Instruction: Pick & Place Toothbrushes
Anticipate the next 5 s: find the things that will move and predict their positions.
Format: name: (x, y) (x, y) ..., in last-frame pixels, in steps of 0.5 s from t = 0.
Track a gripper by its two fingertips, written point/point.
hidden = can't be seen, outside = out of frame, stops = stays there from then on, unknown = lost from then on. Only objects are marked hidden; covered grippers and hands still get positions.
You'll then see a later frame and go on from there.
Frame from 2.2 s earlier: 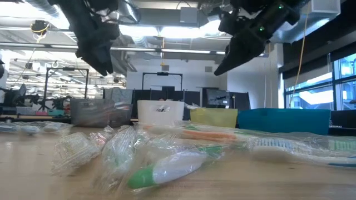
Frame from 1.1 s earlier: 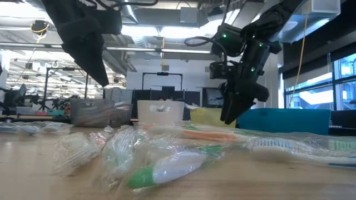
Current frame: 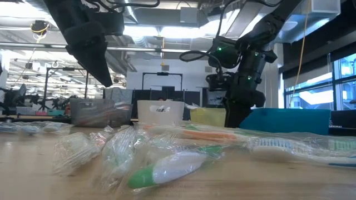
wrapped purple toothbrush: hidden hidden (230, 120) (233, 102) (217, 71) (208, 52) (199, 39) (191, 49) (187, 58) (188, 62) (186, 69)
robot's left gripper: (108, 86)/(110, 86) (109, 86)/(110, 86) (114, 87)/(117, 88) (130, 93)/(134, 92) (155, 74)/(161, 71) (172, 60)/(178, 53) (187, 50)/(191, 40) (189, 50)/(193, 40) (190, 50)/(192, 42) (191, 51)/(191, 50) (189, 58)/(189, 57)
robot's right gripper: (230, 136)/(229, 135) (240, 133)/(240, 132) (252, 120)/(251, 120) (263, 110)/(262, 111) (230, 83)/(229, 84) (215, 56)/(215, 57) (206, 59)/(206, 59) (198, 68)/(199, 69) (194, 76)/(194, 77) (194, 78)/(195, 78) (195, 83)/(197, 87)

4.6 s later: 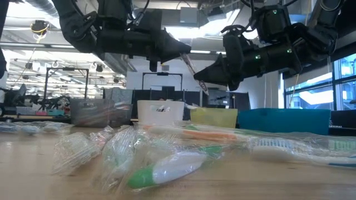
wrapped purple toothbrush: (188, 62) (185, 70) (174, 69) (162, 67) (156, 79) (161, 93) (160, 101) (160, 104) (160, 104) (162, 106) (166, 110)
robot's left gripper: (191, 51)/(191, 50) (189, 59)/(189, 59) (175, 54)/(175, 53) (165, 56)/(165, 55) (163, 70)/(163, 70) (168, 86)/(169, 85) (167, 95)/(167, 94) (167, 98)/(167, 98) (166, 98)/(167, 98) stops
robot's right gripper: (194, 78)/(195, 78) (195, 83)/(198, 88) (209, 78)/(212, 86) (210, 80)/(212, 86) (211, 81)/(213, 87) (211, 82)/(213, 87) (212, 84)/(214, 88) (212, 84)/(214, 89) (212, 85)/(214, 89) (215, 88)/(216, 92) (224, 83)/(223, 88)

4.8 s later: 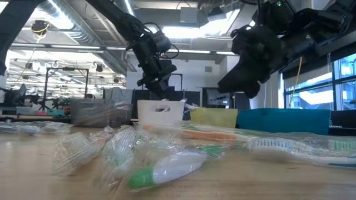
robot's left gripper: (163, 99)/(168, 97) (164, 88)/(168, 86) (177, 80)/(180, 78) (189, 72)/(191, 70) (194, 83)/(196, 80) (202, 82)/(204, 79) (204, 78)/(205, 75) (203, 78)/(204, 75) (203, 79)/(204, 75) (179, 82)/(181, 79) (155, 78)/(157, 77)
robot's right gripper: (219, 86)/(218, 91) (239, 74)/(238, 77) (260, 73)/(260, 73) (301, 79)/(301, 79) (352, 81)/(352, 81) outside outside outside outside outside outside

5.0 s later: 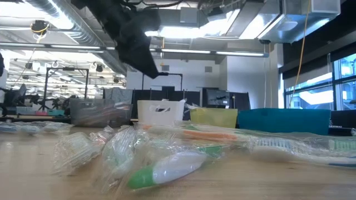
wrapped blue toothbrush: hidden hidden (316, 120) (259, 102) (211, 75) (203, 70) (211, 84) (214, 96) (214, 102) (212, 109) (209, 115)
robot's left gripper: (155, 78)/(157, 77) (152, 87)/(153, 87) (149, 88)/(150, 87) (145, 90)/(146, 89) (131, 92)/(131, 91) (110, 94)/(109, 93) (105, 93)/(103, 92) stops
robot's right gripper: outside outside (355, 133)/outside (266, 112)/(268, 113) (211, 84)/(212, 86) (204, 78)/(205, 79) (214, 86)/(215, 86) (215, 106)/(216, 107) (218, 113)/(219, 113) (216, 112)/(218, 113) (214, 111)/(219, 113)

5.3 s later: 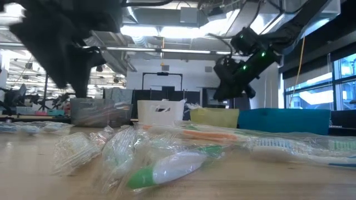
wrapped orange toothbrush: hidden hidden hidden hidden hidden (16, 142) (62, 85) (82, 75) (94, 75) (102, 76) (110, 79)
robot's left gripper: (81, 96)/(63, 88) (38, 90)/outside (6, 128)/outside outside outside (23, 144)/(17, 145) (69, 81)/(67, 81) (97, 68)/(96, 68) (106, 71)/(106, 72) (108, 74)/(109, 74) (115, 75)/(116, 76)
robot's right gripper: (214, 99)/(218, 101) (230, 83)/(232, 84) (232, 83)/(233, 83) (232, 83)/(233, 83) (232, 83)/(233, 84) (232, 83)/(232, 83) (235, 86)/(236, 86) (236, 80)/(236, 80) (240, 73)/(240, 74) (246, 69)/(246, 70) (246, 69)/(246, 69)

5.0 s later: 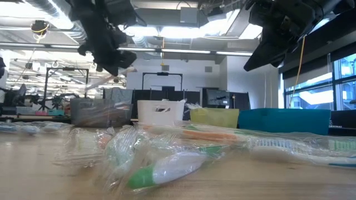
wrapped orange toothbrush: (110, 79) (110, 100) (107, 107) (104, 110) (100, 114) stops
robot's left gripper: (115, 75)/(116, 76) (115, 94)/(116, 94) (113, 105)/(114, 105) (110, 104)/(115, 105) (111, 102)/(119, 104) (121, 95)/(129, 95) (138, 87)/(145, 87) (141, 82)/(147, 83) (142, 80)/(147, 79) stops
robot's right gripper: (246, 69)/(246, 69) (245, 67)/(244, 68) (244, 67)/(244, 67) (254, 67)/(253, 70) (287, 92)/(288, 93) (325, 99)/(325, 99) outside outside outside outside outside

